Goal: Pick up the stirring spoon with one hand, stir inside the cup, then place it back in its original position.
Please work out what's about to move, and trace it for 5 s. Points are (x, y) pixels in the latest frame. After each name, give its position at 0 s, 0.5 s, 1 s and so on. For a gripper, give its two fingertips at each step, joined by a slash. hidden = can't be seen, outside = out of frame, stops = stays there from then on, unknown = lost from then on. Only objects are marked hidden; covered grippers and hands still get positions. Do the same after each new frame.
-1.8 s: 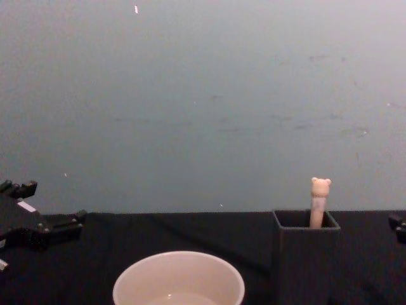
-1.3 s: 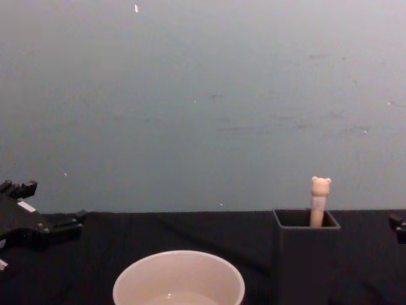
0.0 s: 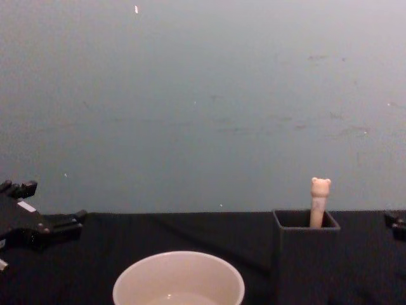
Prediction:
spoon with bear-shaped handle: (314, 247) (314, 247) (314, 247) (314, 247) (314, 247) (313, 247) (313, 247) (312, 239) (313, 229) (321, 165) (294, 135)
robot's right gripper: (392, 218)/outside (372, 193)/outside (334, 199)/(362, 179) (304, 201)/(329, 181) (292, 201)/(315, 182) (292, 200)/(314, 182) (297, 195)/(309, 186) (302, 193)/(307, 188) (305, 173)/(311, 169) (320, 103)/(327, 100) (303, 62)/(312, 60)

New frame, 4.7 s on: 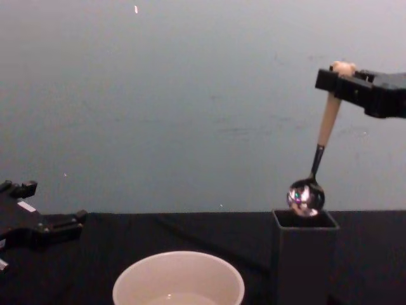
spoon with bear-shaped handle: (322, 141) (276, 132) (216, 189) (186, 227) (182, 252) (199, 245) (193, 269) (190, 255) (197, 246) (203, 260) (186, 260)
robot's right gripper: (323, 79)/(331, 77) (279, 67)/(288, 64) (211, 122)/(220, 117) (179, 166)/(189, 161) (173, 196)/(182, 189) (188, 190)/(197, 184) (184, 207)/(194, 199) (161, 202)/(171, 194) (186, 192)/(195, 185) (201, 198)/(210, 190) (166, 208)/(175, 199)

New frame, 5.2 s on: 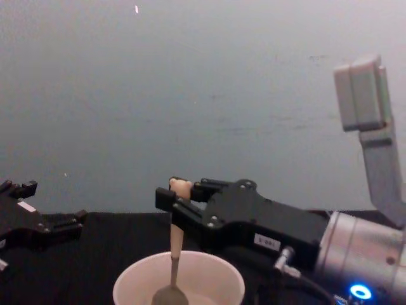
spoon with bear-shaped handle: (176, 253) (197, 241) (210, 243) (177, 269) (187, 256) (197, 244) (191, 250) (175, 269) (175, 270) (186, 257) (194, 234)
robot's right gripper: (163, 197)/(173, 189) (184, 188)/(194, 181) (199, 185)/(208, 178) (164, 210)/(173, 200) (160, 190)/(169, 183) (182, 184)/(191, 177) (196, 196)/(205, 188) (169, 217)/(178, 207) (148, 209)/(158, 199) (175, 199)/(184, 190) (178, 189)/(187, 181)

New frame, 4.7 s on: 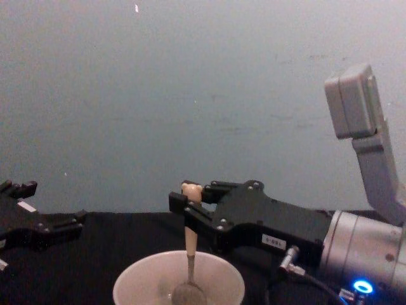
spoon with bear-shaped handle: (190, 252) (197, 221) (227, 154) (257, 161) (286, 169) (309, 183) (308, 223) (309, 242) (311, 247) (315, 247) (315, 247)
robot's right gripper: (177, 200)/(186, 192) (184, 170)/(193, 161) (220, 95)/(229, 88) (284, 61)/(293, 54) (316, 83)/(325, 76) (301, 132)/(309, 125) (297, 174)/(306, 168) (300, 189)/(309, 183) (298, 188)/(310, 181) (287, 193)/(317, 173) (284, 183)/(324, 158)

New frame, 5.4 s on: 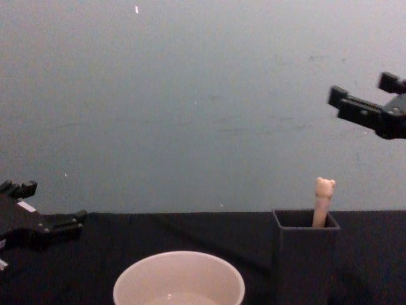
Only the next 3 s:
robot's right gripper: (332, 96)/(381, 81) (353, 202)/(403, 186) (348, 222)/(397, 204) (348, 219)/(397, 201) stops

